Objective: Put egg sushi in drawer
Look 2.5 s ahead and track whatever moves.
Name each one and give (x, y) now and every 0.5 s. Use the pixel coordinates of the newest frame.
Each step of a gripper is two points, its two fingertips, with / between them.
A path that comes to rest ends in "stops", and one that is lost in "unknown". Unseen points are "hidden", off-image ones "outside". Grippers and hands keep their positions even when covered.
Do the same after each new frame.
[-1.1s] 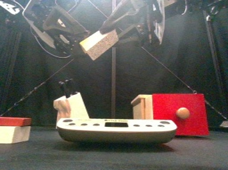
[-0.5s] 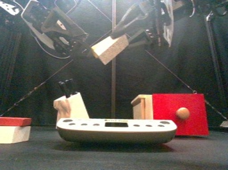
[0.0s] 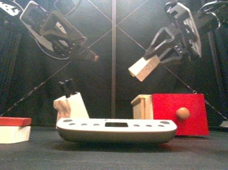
wooden egg sushi block: (144, 68) (157, 79) (164, 85) (168, 92) (173, 100) hidden
right gripper: (146, 58)/(157, 64) (158, 70)/(168, 76) (164, 76)/(175, 82) (165, 78)/(176, 85) (165, 79)/(177, 89) (166, 81)/(179, 90)

